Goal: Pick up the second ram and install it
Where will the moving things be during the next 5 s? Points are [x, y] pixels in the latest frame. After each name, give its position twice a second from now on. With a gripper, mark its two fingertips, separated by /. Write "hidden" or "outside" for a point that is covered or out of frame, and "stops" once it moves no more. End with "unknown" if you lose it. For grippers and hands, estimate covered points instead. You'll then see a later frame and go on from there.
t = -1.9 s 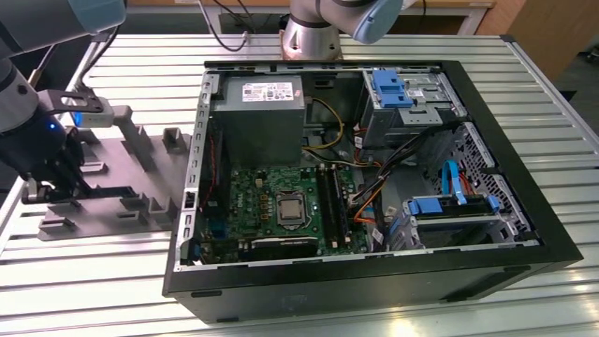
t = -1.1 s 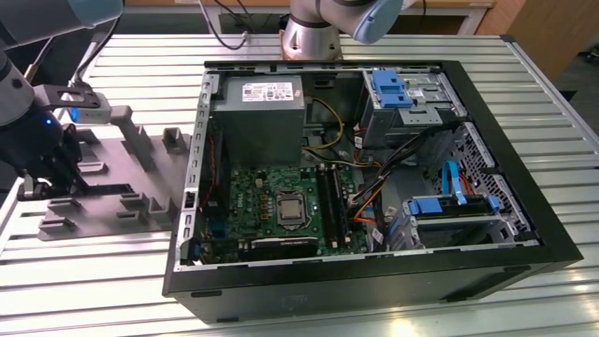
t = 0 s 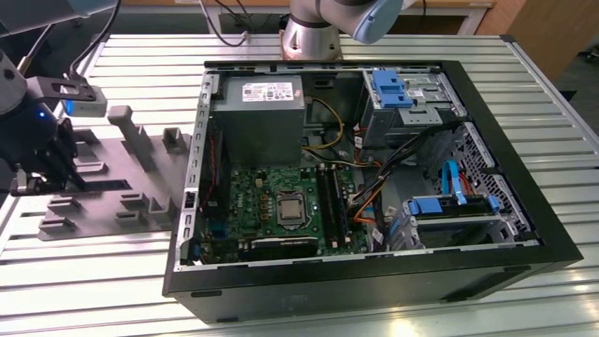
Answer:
RAM stick: [82, 188] [81, 185] [79, 183] [76, 180] [75, 179] stops
gripper: [79, 194]/[78, 197] [76, 192]/[76, 195] [74, 190]/[73, 192] [71, 187]/[70, 190] [70, 186]/[69, 189] stops

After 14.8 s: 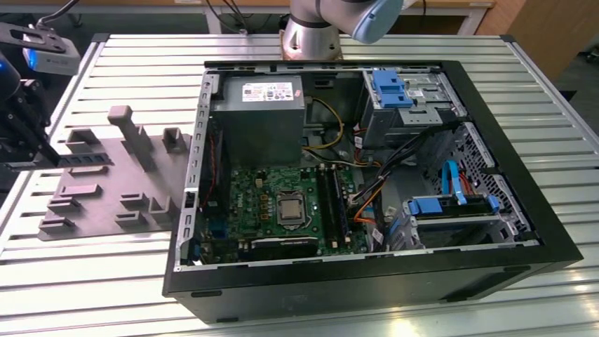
RAM stick: [59, 162] [58, 161] [56, 159] [55, 158] [54, 157] [53, 156] [52, 155] stops
gripper: [52, 171]/[51, 173] [51, 169]/[50, 172] [49, 168]/[48, 171] [48, 167]/[47, 170] [47, 166]/[46, 168] [46, 165]/[45, 168] stops

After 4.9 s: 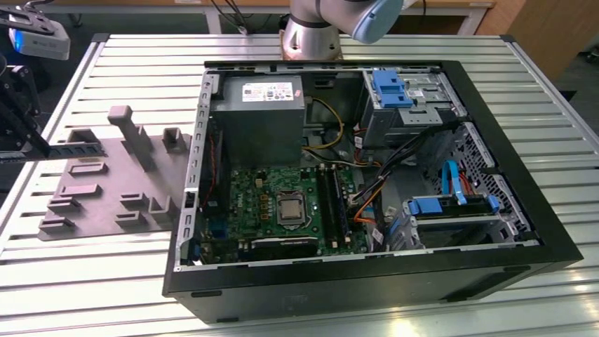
RAM stick: [50, 153] [49, 151] [48, 150] [48, 150] [47, 149] [46, 148] [45, 147] [44, 146] [43, 145] [41, 143] [39, 141]
gripper: [43, 163]/[42, 165] [41, 162]/[40, 164] [41, 161]/[39, 164] [40, 160]/[38, 163] [38, 159]/[37, 162] [37, 158]/[36, 161] [36, 157]/[35, 160] [35, 156]/[34, 159] [33, 155]/[32, 158] [31, 153]/[30, 156] [28, 151]/[27, 154]

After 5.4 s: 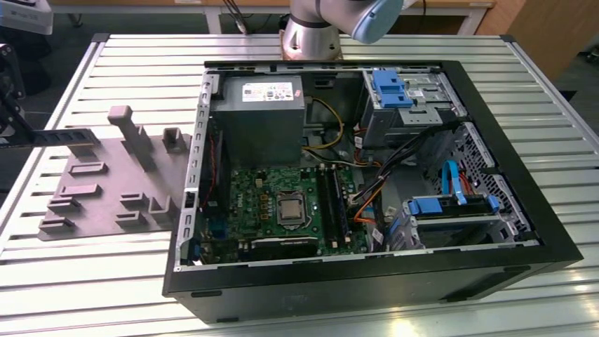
RAM stick: [37, 139] [36, 138] [34, 136] [32, 134] [30, 132] [28, 131] [26, 129] [24, 128] [22, 126] [20, 124] [19, 122]
gripper: [27, 150]/[26, 152] [25, 148]/[24, 151] [23, 147]/[22, 149] [22, 145]/[20, 148] [20, 144]/[18, 146] [18, 142]/[17, 145] [16, 141]/[15, 143] [15, 139]/[13, 142] [12, 137]/[11, 140] [9, 135]/[8, 137] [8, 133]/[6, 136]

